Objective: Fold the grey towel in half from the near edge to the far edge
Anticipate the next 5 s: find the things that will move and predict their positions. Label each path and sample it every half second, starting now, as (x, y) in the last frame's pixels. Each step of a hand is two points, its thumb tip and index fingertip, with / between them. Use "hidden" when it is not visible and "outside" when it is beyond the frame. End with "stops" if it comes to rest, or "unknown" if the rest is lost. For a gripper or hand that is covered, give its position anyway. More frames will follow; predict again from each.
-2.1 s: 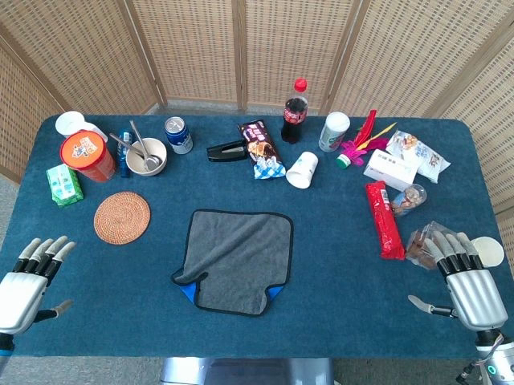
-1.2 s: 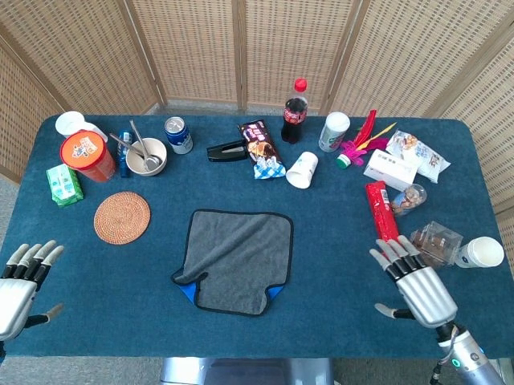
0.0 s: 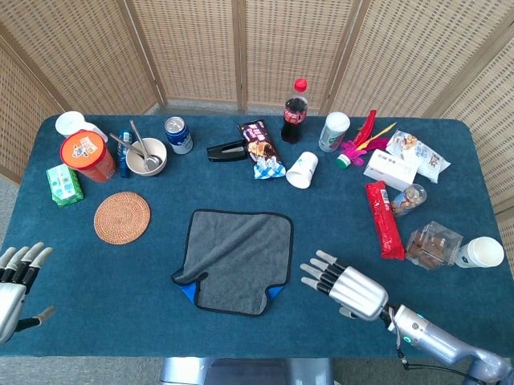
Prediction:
left robot hand: (55, 307)/(52, 249) (47, 313)/(43, 253) (50, 312)/(46, 253) (48, 314)/(43, 254) (46, 313)/(40, 253) (43, 313)/(37, 253) (40, 314)/(32, 255) (38, 314)/(30, 255) (38, 315)/(30, 256) (42, 314)/(35, 255) (60, 309)/(59, 251)
right robot hand: (340, 310)/(302, 279) (320, 318)/(280, 294) (303, 313)/(263, 290) (294, 313)/(255, 292) (289, 311)/(251, 292) (285, 311)/(252, 295) (279, 312)/(253, 298) (274, 310)/(254, 297) (275, 311)/(257, 298) (278, 313)/(261, 299) (281, 313)/(264, 298)

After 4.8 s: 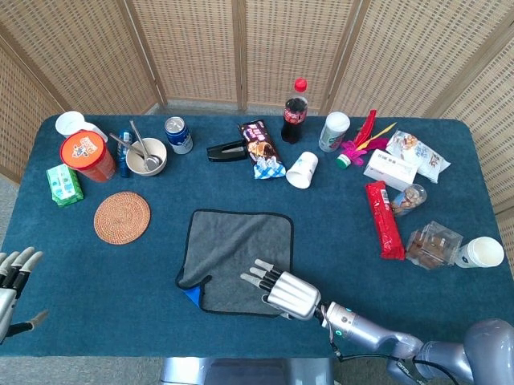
left robot hand: (47, 311)/(42, 253) (79, 305)/(84, 249) (111, 300)/(124, 251) (142, 297)/(160, 257) (164, 297)/(182, 265) (173, 300)/(192, 269) (181, 301)/(199, 272) (186, 303)/(204, 275) (192, 305)/(208, 280) (194, 305)/(209, 283) (197, 303)/(208, 285)
right robot hand: (280, 314)/(263, 299) (283, 312)/(266, 297) (283, 310)/(267, 294) (284, 306)/(268, 291) (286, 303)/(272, 289) (288, 302)/(274, 289) (288, 302)/(275, 289) (289, 302)/(277, 289) (291, 302)/(279, 290) stops

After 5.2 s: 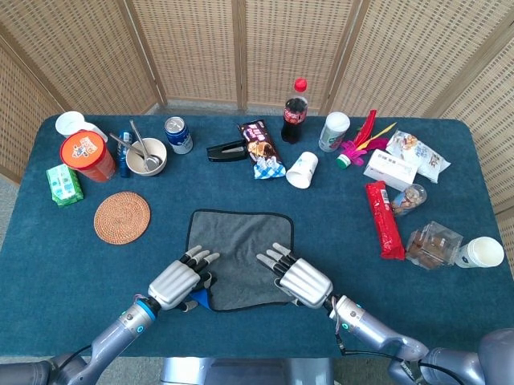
grey towel with blue underside: (240, 259) (240, 259) (240, 258) (240, 258) (240, 256) (239, 253) (238, 251) (238, 245) (238, 243) stops
left robot hand: (198, 302)/(207, 286) (198, 300)/(202, 290) (198, 298)/(200, 291) (197, 297)/(195, 293) (194, 293)/(190, 291) (190, 288)/(186, 286) (187, 282)/(182, 280) (185, 276)/(179, 275) (185, 271)/(179, 268) (182, 264)/(177, 261) (180, 257)/(175, 254)
right robot hand: (292, 301)/(283, 291) (293, 301)/(287, 293) (294, 301)/(291, 294) (294, 301)/(292, 294) (292, 300)/(291, 294) (289, 297)/(289, 290) (285, 291)/(286, 284) (282, 281)/(285, 274) (280, 274)/(284, 266) (281, 268)/(284, 261) (279, 261)/(283, 254)

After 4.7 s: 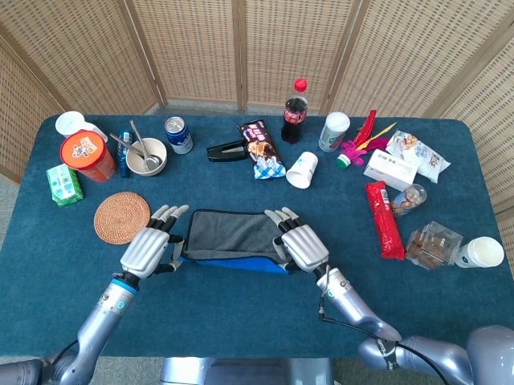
left robot hand: (181, 261)/(176, 258) (179, 254)/(175, 251) (181, 248)/(177, 245) (186, 244)/(181, 241) (187, 240)/(183, 237) (190, 233)/(186, 231) (194, 232)/(190, 230) (196, 231)/(192, 229) (196, 229)/(192, 227) (195, 225)/(192, 223) (194, 221)/(195, 203)
right robot hand: (280, 265)/(284, 258) (279, 258)/(283, 252) (282, 249)/(286, 243) (288, 241)/(292, 234) (292, 239)/(296, 233) (292, 236)/(297, 230) (292, 235)/(297, 230) (292, 233)/(297, 227) (290, 231)/(295, 225) (289, 229)/(290, 209) (288, 229)/(284, 192)

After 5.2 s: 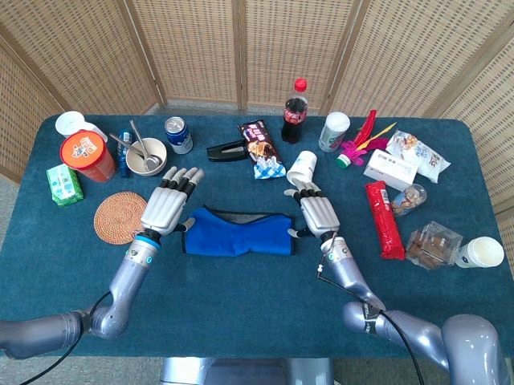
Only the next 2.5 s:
left robot hand: (194, 219)/(202, 172) (194, 221)/(204, 172) (184, 232)/(193, 180) (158, 238)/(165, 185) (114, 247)/(115, 192) (61, 263)/(61, 204)
right robot hand: (288, 230)/(284, 192) (289, 231)/(286, 193) (296, 234)/(291, 193) (315, 228)/(309, 188) (355, 224)/(353, 183) (387, 229)/(387, 186)

